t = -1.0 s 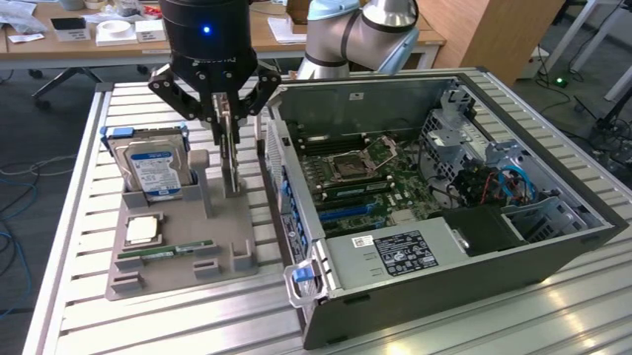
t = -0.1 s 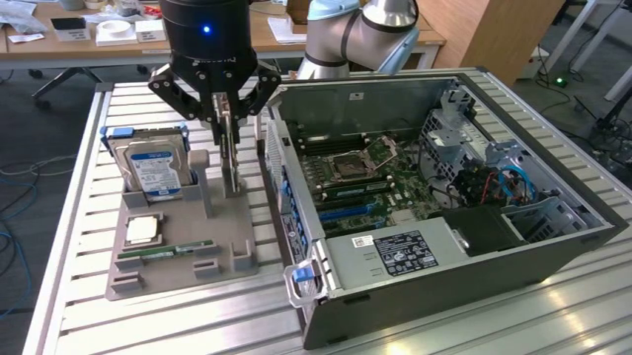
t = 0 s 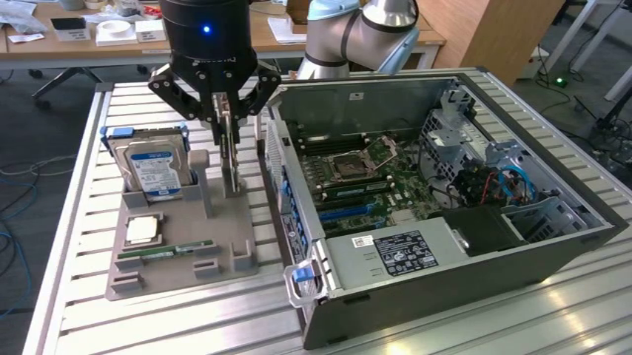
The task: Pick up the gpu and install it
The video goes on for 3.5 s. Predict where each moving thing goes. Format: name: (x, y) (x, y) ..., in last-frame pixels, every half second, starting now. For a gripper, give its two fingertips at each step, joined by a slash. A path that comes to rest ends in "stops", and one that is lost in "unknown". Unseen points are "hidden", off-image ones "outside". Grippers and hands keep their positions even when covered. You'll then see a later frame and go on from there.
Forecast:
graphics card: (227, 144) (227, 143) (227, 141) (226, 138) (225, 131) (224, 124) (224, 121) (223, 118)
gripper: (235, 142)/(221, 143) (235, 142)/(221, 143) (234, 141)/(221, 142) (234, 138)/(220, 139) (234, 133)/(219, 134) (233, 127)/(219, 128) (233, 122)/(218, 123) (233, 121)/(218, 122)

